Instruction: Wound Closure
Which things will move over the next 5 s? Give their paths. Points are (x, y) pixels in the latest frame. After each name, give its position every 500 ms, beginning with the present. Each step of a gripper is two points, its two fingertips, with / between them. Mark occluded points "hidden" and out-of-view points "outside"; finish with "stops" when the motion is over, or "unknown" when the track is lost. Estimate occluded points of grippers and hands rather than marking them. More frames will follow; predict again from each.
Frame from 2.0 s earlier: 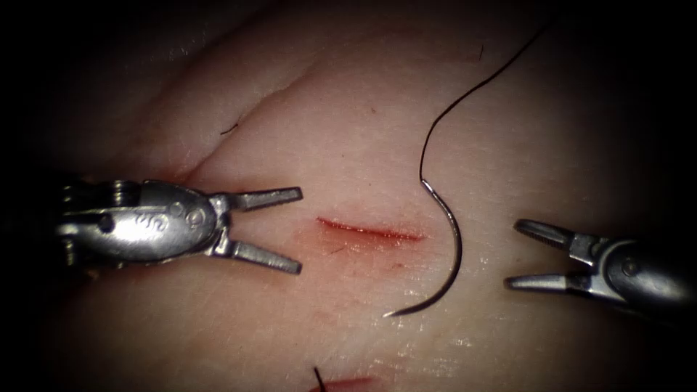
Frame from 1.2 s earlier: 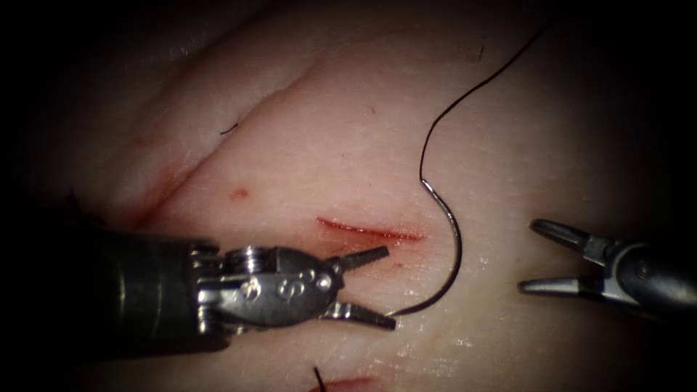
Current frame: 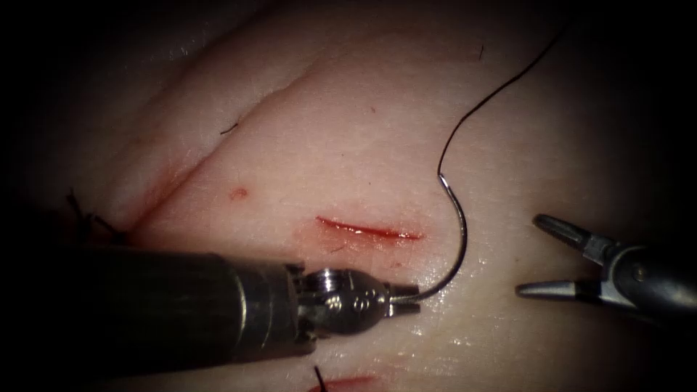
curved metal suture needle: (448, 246) (441, 233) (439, 204) (441, 199) (445, 193) (449, 187) (440, 195) (423, 212) (413, 221) stops
black suture thread: (492, 95) (477, 76) (461, 45) (466, 42) (467, 42) (469, 42) (462, 46) (450, 55) (443, 59) (451, 64) (480, 72)
left gripper: (418, 290)/(420, 308) (412, 278)/(414, 295) (411, 254)/(415, 267) (411, 249)/(414, 264) (400, 220)/(419, 275) (390, 191)/(424, 286) (391, 177)/(426, 277) (401, 174)/(427, 253) (413, 199)/(424, 239) (420, 216)/(422, 229) (418, 207)/(421, 221)
right gripper: (534, 219)/(516, 291) (518, 235)/(512, 256) (522, 173)/(479, 220) (476, 142)/(430, 183) (466, 126)/(435, 158) (457, 111)/(440, 132) (439, 112)/(430, 132) (414, 125)/(409, 150) (403, 130)/(399, 157) (402, 126)/(394, 166) (412, 111)/(393, 179)

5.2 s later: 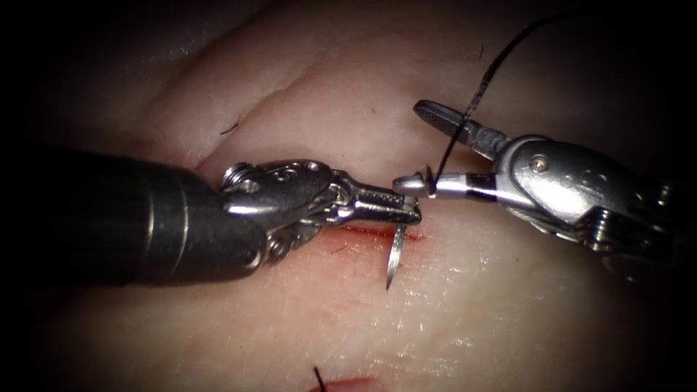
curved metal suture needle: (408, 221) (410, 215) (397, 201) (378, 184) (365, 177) (349, 205) (332, 239) (334, 250) (358, 243) stops
black suture thread: (490, 74) (489, 74) (482, 83) (474, 96) (470, 108) (478, 141) (477, 166) (472, 169) (487, 173) (498, 175) (501, 176)
left gripper: (417, 205)/(420, 218) (419, 196)/(423, 209) (396, 216)/(401, 235) (364, 249)/(370, 275) (348, 269)/(355, 297) (343, 274)/(349, 300) (328, 272)/(333, 297) (313, 269)/(317, 290) (314, 266)/(318, 283) (324, 263)/(328, 276) (327, 262)/(329, 273)
right gripper: (415, 106)/(393, 184) (399, 130)/(388, 171) (381, 134)/(374, 160) (363, 127)/(356, 150) (350, 128)/(343, 149) (338, 150)/(332, 169) (326, 185)/(321, 199) (329, 205)/(323, 218) (353, 200)/(346, 214) (352, 202)/(345, 218) (350, 207)/(343, 223)

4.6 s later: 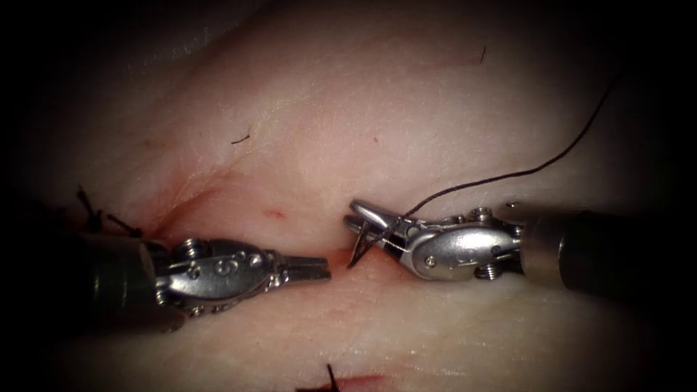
curved metal suture needle: (359, 242) (359, 244) (357, 249) (363, 249) (372, 239) (365, 226) (360, 216) (357, 217) (354, 215) (350, 219) (347, 231)
black suture thread: (500, 176) (501, 176) (500, 175) (506, 187) (510, 193) (488, 143) (450, 68) (448, 59) (454, 64) (455, 68) (447, 72)
left gripper: (328, 262)/(331, 274) (327, 262)/(329, 272) (328, 262)/(330, 272) (342, 268)/(345, 278) (359, 281)/(360, 291) (350, 287)/(351, 296) (344, 289)/(345, 297) (340, 293)/(341, 302) (338, 298)/(339, 306) (335, 303)/(336, 311) (332, 309)/(333, 316)
right gripper: (351, 204)/(344, 220) (350, 208)/(342, 224) (345, 214)/(338, 230) (351, 215)/(345, 232) (362, 204)/(356, 222) (355, 185)/(349, 202) (347, 162)/(342, 179) (343, 164)/(337, 177) (338, 169)/(332, 180) (333, 176)/(328, 186) (328, 187)/(323, 196)

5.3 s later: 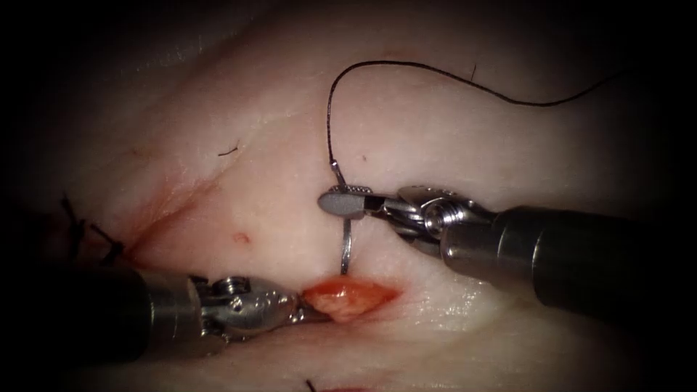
curved metal suture needle: (345, 238) (340, 247) (338, 254) (334, 265) (332, 280) (351, 260) (359, 256) stops
black suture thread: (443, 75) (430, 81) (425, 88) (423, 101) (409, 125) (343, 103) (341, 89) (338, 85) (337, 83) stops
left gripper: (330, 311)/(331, 319) (329, 314)/(330, 322) (328, 314)/(329, 323) (328, 316)/(329, 324) (327, 306)/(328, 315) (328, 287)/(330, 297) stops
right gripper: (325, 193)/(318, 201) (318, 204)/(312, 212) (315, 216)/(309, 223) (311, 232)/(305, 238) (304, 255)/(300, 266) (306, 219)/(302, 252) (320, 195)/(315, 247) (314, 175)/(320, 233) (315, 168)/(323, 216) (319, 164)/(325, 198) (322, 160)/(327, 181)

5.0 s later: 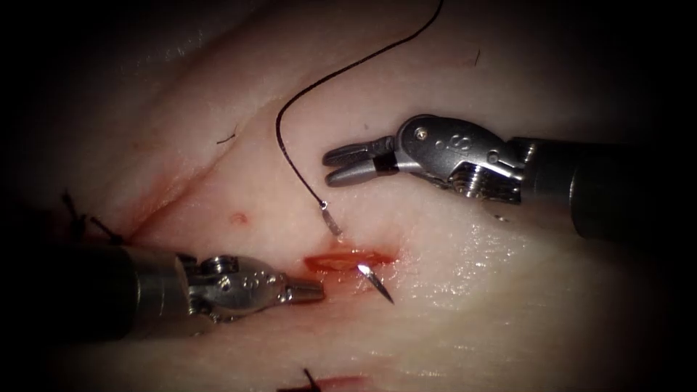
curved metal suture needle: (356, 254) (352, 251) (347, 249) (342, 247) (338, 253) (345, 278) (352, 275) (355, 261) (359, 255) stops
black suture thread: (334, 81) (336, 76) (339, 71) (343, 69) (352, 79) (356, 89) (351, 84) (352, 78) (357, 76) stops
left gripper: (323, 286)/(325, 297) (323, 286)/(324, 297) (322, 286)/(323, 297) (321, 286)/(322, 298) (322, 288)/(323, 300) (322, 290)/(323, 301) (319, 293)/(320, 306) (331, 288)/(331, 307) (353, 277)/(353, 304) (366, 267)/(367, 313) (382, 269)/(379, 316)
right gripper: (322, 160)/(327, 181) (320, 171)/(323, 191) (318, 183)/(320, 201) (319, 192)/(317, 208) (321, 209)/(317, 222) (321, 226)/(324, 246) (349, 201)/(358, 230) (391, 183)/(398, 207) (431, 186)/(431, 196) (426, 175)/(432, 209) (425, 175)/(430, 209)

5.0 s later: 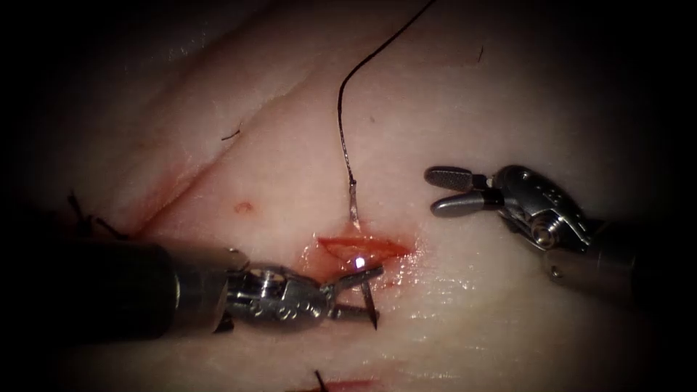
curved metal suture needle: (362, 256) (349, 240) (357, 269) (356, 315) (350, 246) (353, 175) (372, 235) (390, 246) (393, 251) (394, 256) (394, 261)
black suture thread: (359, 76) (348, 68) (363, 89) (402, 107) (384, 120) (365, 102) (363, 130) stops
left gripper: (382, 269)/(379, 316) (380, 273)/(384, 293) (384, 301)/(386, 320) (377, 348)/(375, 370) (376, 288)/(376, 312) (383, 221)/(384, 249) (396, 289)/(395, 310) (415, 296)/(413, 316) (418, 302)/(415, 320) (408, 287)/(404, 333) (388, 255)/(383, 357)
right gripper: (425, 175)/(430, 209) (424, 179)/(428, 207) (425, 184)/(428, 209) (423, 200)/(425, 215) (429, 230)/(431, 238) (439, 226)/(441, 234) (409, 212)/(424, 241) (390, 222)/(404, 249) (374, 221)/(386, 247) (364, 220)/(371, 241) (366, 220)/(365, 232)

